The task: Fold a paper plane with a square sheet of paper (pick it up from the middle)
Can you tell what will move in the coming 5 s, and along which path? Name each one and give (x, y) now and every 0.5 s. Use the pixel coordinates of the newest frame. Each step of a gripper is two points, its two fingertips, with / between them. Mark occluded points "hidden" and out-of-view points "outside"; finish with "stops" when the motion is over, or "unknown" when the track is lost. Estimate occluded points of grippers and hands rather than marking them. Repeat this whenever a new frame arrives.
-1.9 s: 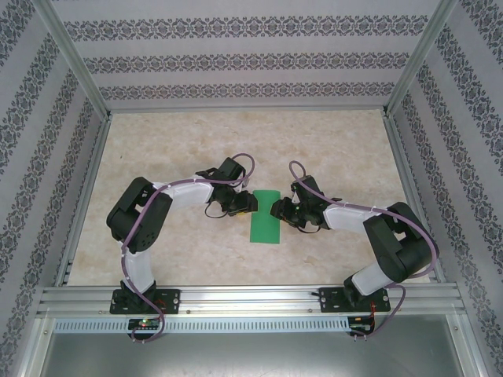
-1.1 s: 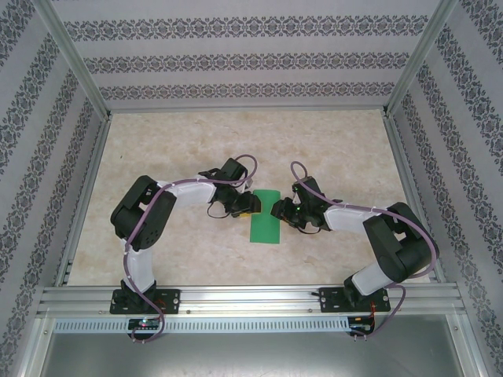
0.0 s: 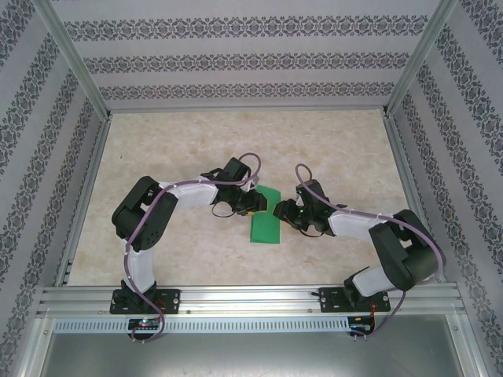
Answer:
green folded paper: (266, 214) (266, 214) (266, 214) (266, 214) (266, 214) (266, 214) (264, 210) (257, 207) (252, 205) (253, 208) (253, 211)
robot's left gripper: (259, 212)/(266, 210) (263, 208)/(265, 208) (265, 205)/(266, 205) (265, 206)/(266, 205) (265, 205)/(266, 205) (260, 205)/(266, 202) (218, 180)/(231, 174) (218, 189)/(229, 183) (218, 193)/(226, 189) (221, 209)/(223, 208) (230, 220)/(231, 219)
robot's right gripper: (274, 213)/(281, 218) (273, 212)/(286, 213) (252, 240)/(266, 228) (250, 237)/(262, 226) (254, 230)/(259, 226) (258, 227)/(258, 227) (251, 212)/(251, 212) (261, 190)/(261, 190) (244, 206)/(244, 206) (235, 215)/(235, 215) (246, 221)/(246, 221)

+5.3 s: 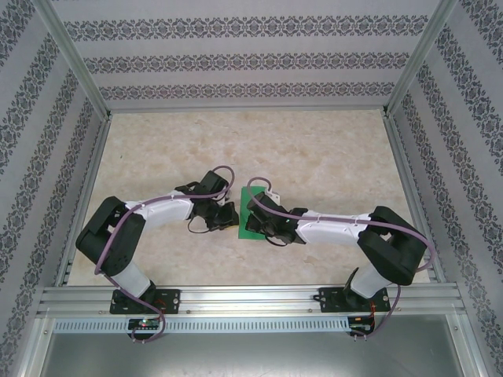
robot's left gripper: (236, 226)/(237, 225) (242, 229)/(244, 228) (242, 231)/(243, 230) (242, 230)/(244, 229) (243, 229)/(244, 228) (242, 228)/(243, 228) (242, 228)/(243, 228) (242, 228)/(243, 228) (242, 227)/(244, 227) (244, 216)/(248, 215) (253, 207)/(257, 205)
robot's right gripper: (252, 221)/(252, 221) (254, 219)/(254, 219) (258, 215)/(258, 215) (259, 212)/(259, 212) (260, 213)/(260, 213) (261, 211)/(261, 211) stops

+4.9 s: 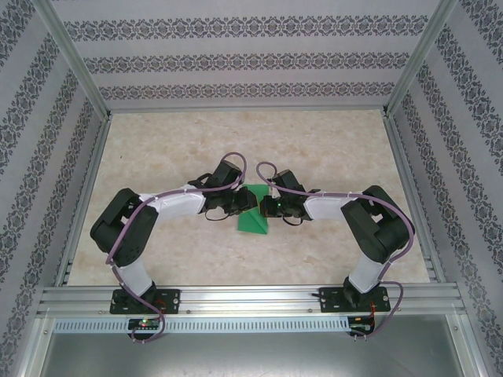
robot's left gripper: (252, 207)/(256, 206) (252, 211)/(256, 209) (248, 215)/(252, 214) stops
robot's right gripper: (261, 209)/(262, 209) (260, 210)/(261, 210) (260, 209)/(262, 210) (258, 209)/(263, 209) (255, 213)/(256, 213) (253, 224)/(254, 224) (259, 227)/(259, 227) (262, 228)/(262, 228) (264, 232)/(265, 233) (272, 238)/(273, 238) (258, 225)/(261, 225)

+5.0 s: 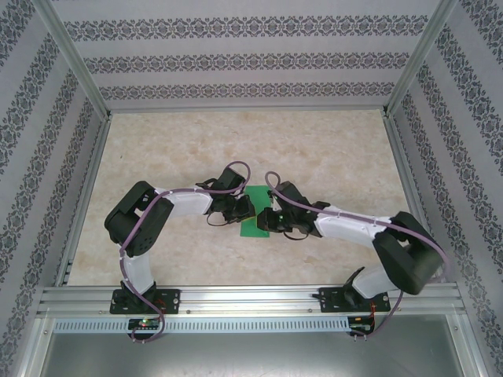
robot's left gripper: (251, 217)/(253, 216) (250, 214)/(255, 211) (250, 212)/(255, 210) (252, 211)/(256, 209) (241, 203)/(245, 201) (244, 199)/(248, 197) (253, 210)/(256, 209) stops
robot's right gripper: (258, 224)/(260, 225) (259, 226)/(261, 227) (258, 225)/(261, 226) (260, 226)/(260, 226) (260, 226)/(260, 226) (260, 226)/(260, 226) (260, 226)/(260, 226) (250, 218)/(251, 218) (253, 223)/(254, 223) (263, 227)/(264, 228) (273, 233)/(275, 234)

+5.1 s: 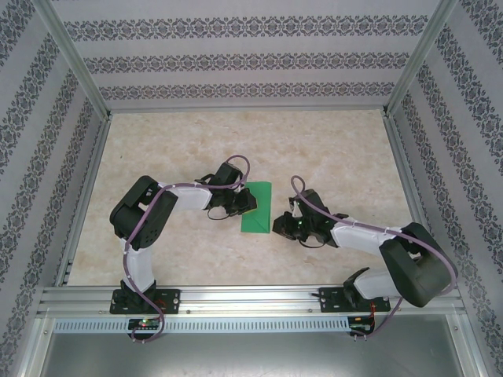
green folded paper: (256, 207) (256, 207) (256, 207) (256, 207) (255, 207) (255, 207) (255, 207) (255, 207) (255, 207) (266, 196) (295, 186)
robot's left gripper: (253, 209)/(255, 208) (253, 209)/(255, 208) (253, 209)/(255, 208) (253, 209)/(256, 207) (251, 208)/(256, 207) (251, 207)/(256, 205) (251, 209)/(254, 208) (250, 211)/(254, 210) (250, 211)/(254, 210) (244, 191)/(249, 189) (220, 185)/(229, 182)
robot's right gripper: (272, 229)/(274, 230) (258, 223)/(261, 225) (264, 231)/(267, 232) (269, 221)/(277, 224) (263, 215)/(271, 219) (262, 214)/(269, 218) (262, 213)/(268, 217) (260, 211)/(266, 214) (259, 214)/(262, 216) (265, 209)/(265, 209) (312, 191)/(312, 191)

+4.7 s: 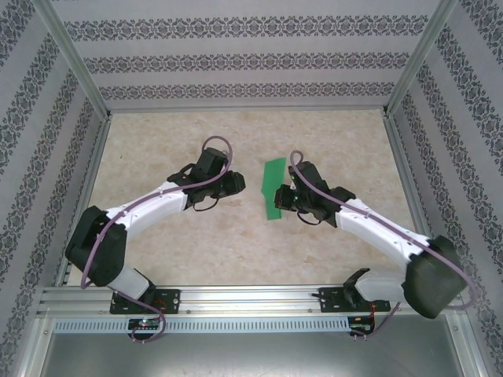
green folded paper: (273, 188) (310, 185) (278, 205) (263, 216) (258, 219) stops
robot's left gripper: (236, 186)/(242, 184) (214, 185)/(222, 182) (187, 188)/(197, 182) (192, 191)/(204, 185) (245, 206)/(250, 205) (246, 210)/(250, 209) (245, 212)/(249, 212) (246, 212)/(251, 211) (248, 212)/(253, 211) (246, 209)/(254, 209) (258, 241)/(269, 252)
robot's right gripper: (276, 199)/(276, 199) (316, 199)/(317, 199) (266, 217)/(270, 216) (248, 214)/(261, 215) (273, 216)/(282, 221) (266, 215)/(276, 220) (266, 218)/(275, 223) (262, 223)/(269, 227) (261, 213)/(268, 218) (264, 218)/(266, 219) (265, 218)/(266, 219)

